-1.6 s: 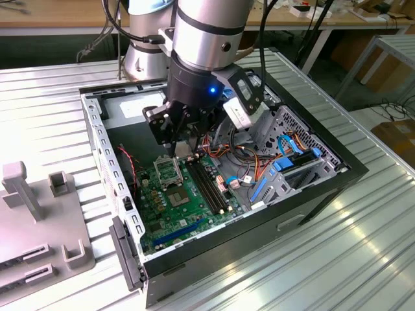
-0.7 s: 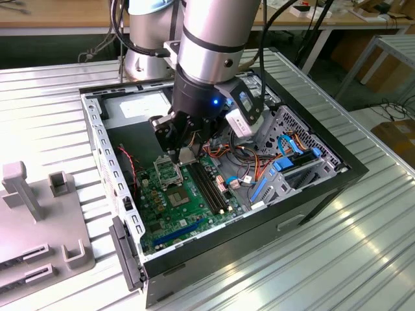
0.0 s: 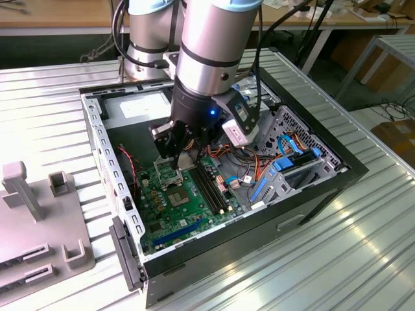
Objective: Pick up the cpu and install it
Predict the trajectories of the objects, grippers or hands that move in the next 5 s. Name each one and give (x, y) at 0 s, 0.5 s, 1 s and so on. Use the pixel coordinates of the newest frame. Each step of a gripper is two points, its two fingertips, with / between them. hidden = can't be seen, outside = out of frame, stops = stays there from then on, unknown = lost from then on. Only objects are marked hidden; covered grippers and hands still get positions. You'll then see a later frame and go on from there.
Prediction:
silver square CPU chip: (185, 161) (184, 165) (184, 167) (184, 167) (184, 167) (183, 171) (182, 174) (181, 177) (181, 181) (181, 184) (180, 187)
gripper: (192, 160)/(174, 166) (191, 163)/(173, 169) (191, 166)/(173, 171) (191, 166)/(173, 171) (190, 166)/(173, 171) (190, 169)/(172, 175) (189, 172)/(172, 178) (188, 176)/(171, 182) (188, 181)/(171, 186) (188, 185)/(171, 191) (187, 189)/(171, 194)

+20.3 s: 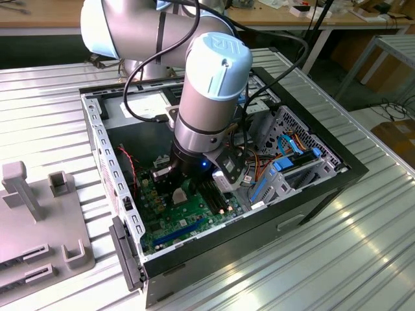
gripper: (191, 192)/(169, 199) (191, 191)/(169, 198) (191, 191)/(169, 198) (190, 192)/(168, 199) (191, 189)/(168, 197) (185, 190)/(175, 193) (180, 191)/(180, 191) (180, 191)/(180, 191) (180, 191)/(180, 191) (181, 191)/(181, 191) (190, 188)/(189, 188)

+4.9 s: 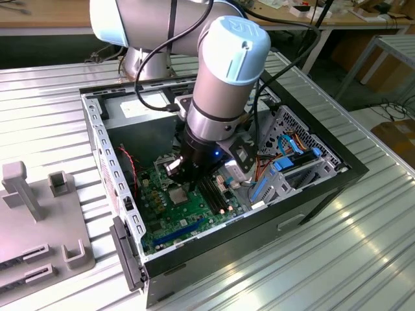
gripper: (189, 188)/(189, 188) (192, 187)/(192, 187) (193, 185)/(193, 185) (193, 181)/(193, 182) (193, 174)/(192, 174) (193, 174)/(193, 174) (193, 174)/(193, 174) (193, 174)/(193, 174) (197, 172)/(197, 172) stops

